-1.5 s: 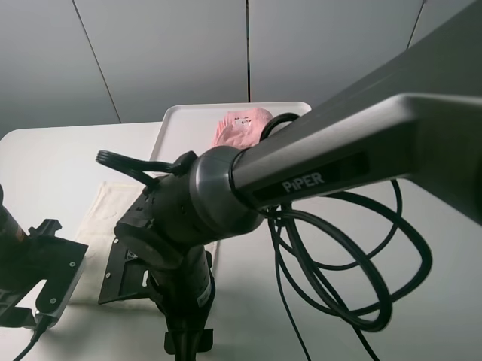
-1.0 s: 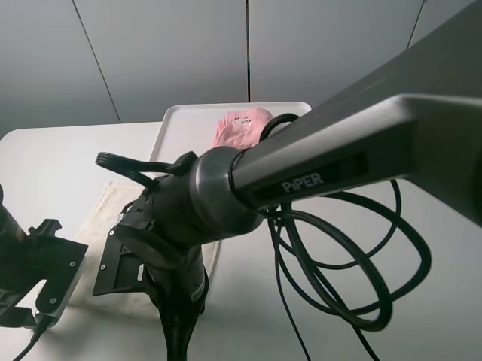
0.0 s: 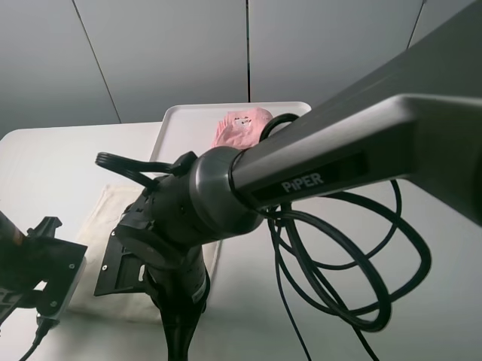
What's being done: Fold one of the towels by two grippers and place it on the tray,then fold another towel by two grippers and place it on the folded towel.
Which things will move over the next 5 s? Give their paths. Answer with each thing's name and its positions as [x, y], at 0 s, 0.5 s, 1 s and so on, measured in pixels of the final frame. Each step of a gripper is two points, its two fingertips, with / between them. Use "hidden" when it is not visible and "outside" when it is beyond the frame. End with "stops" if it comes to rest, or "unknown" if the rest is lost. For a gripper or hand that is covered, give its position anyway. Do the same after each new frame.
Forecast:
cream towel: [141, 250] [152, 237] [163, 223] [169, 214] [172, 212] [174, 208] stops
left gripper: [48, 296]/[47, 301] [64, 271]/[62, 276] [80, 246]/[78, 251] [96, 213]/[95, 219] [109, 202]/[106, 207] [120, 189]/[116, 194] [118, 189]/[103, 190] [114, 192]/[84, 189] [112, 203]/[75, 197] [114, 210]/[77, 206] [114, 211]/[77, 207]
right gripper: [184, 315]/[186, 320] [196, 281]/[199, 286] [208, 247]/[212, 252] [210, 218]/[214, 224] [212, 204]/[217, 209] [211, 204]/[217, 211] [216, 212]/[236, 208] [223, 219]/[260, 203] [228, 226]/[276, 201] [226, 227]/[273, 202] [211, 212]/[262, 194]

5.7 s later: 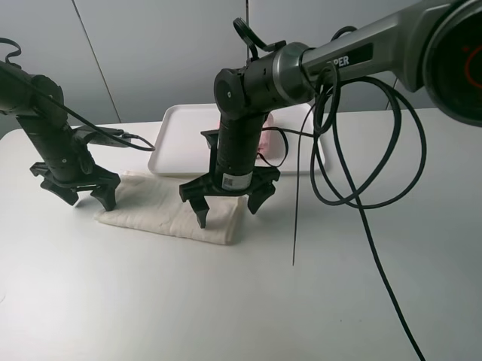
cream towel: [173, 207] [173, 207] [172, 207] [171, 207] [169, 207] [161, 206] [149, 202] [139, 202] [135, 203] stops
right gripper: [203, 228]/[252, 214] [202, 225]/[251, 211] [204, 224]/[250, 209] [209, 224]/[240, 213] [214, 225]/[229, 217] [201, 216]/[211, 210] [175, 200]/[187, 195] [145, 197]/[158, 195] [130, 196]/[144, 197] stops

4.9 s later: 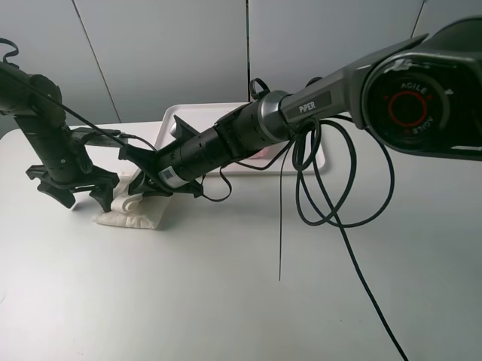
cream towel: [133, 202] [133, 202] [131, 200] [131, 197] [132, 198] [131, 199] [128, 199] [129, 197] [165, 161] [200, 125] [226, 106]
left gripper: [108, 212]/[71, 208] [108, 188]/[70, 183] [100, 142]/[60, 137] [98, 133]/[57, 129] [96, 132]/[55, 129] [97, 132]/[57, 129] stops
right gripper: [129, 194]/[142, 196] [130, 195]/[143, 197] [127, 191]/[140, 194] [111, 177]/[144, 193] [133, 180]/[167, 194] [140, 192]/[171, 207] [142, 197]/[162, 204] [148, 196]/[158, 196] [181, 158]/[192, 159] [213, 120]/[225, 122] [237, 99]/[250, 102]

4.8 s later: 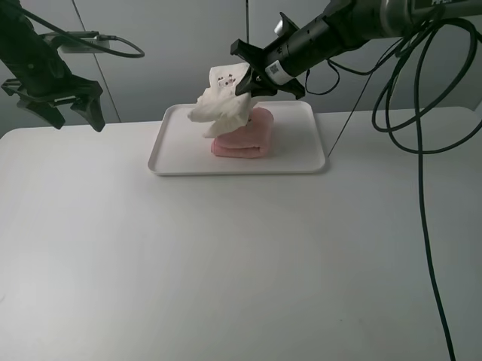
cream towel: [224, 101] [230, 116] [234, 124] [239, 125] stops
left gripper: [100, 132]/[60, 129] [101, 132]/[61, 130] [89, 136]/[49, 133] [68, 142]/[27, 140] [54, 146]/[13, 144] outside outside outside outside outside outside
right gripper: [236, 95]/[248, 96] [238, 108]/[256, 114] [265, 105]/[297, 108] [312, 88]/[363, 82] [343, 77]/[408, 65] outside outside outside outside outside outside

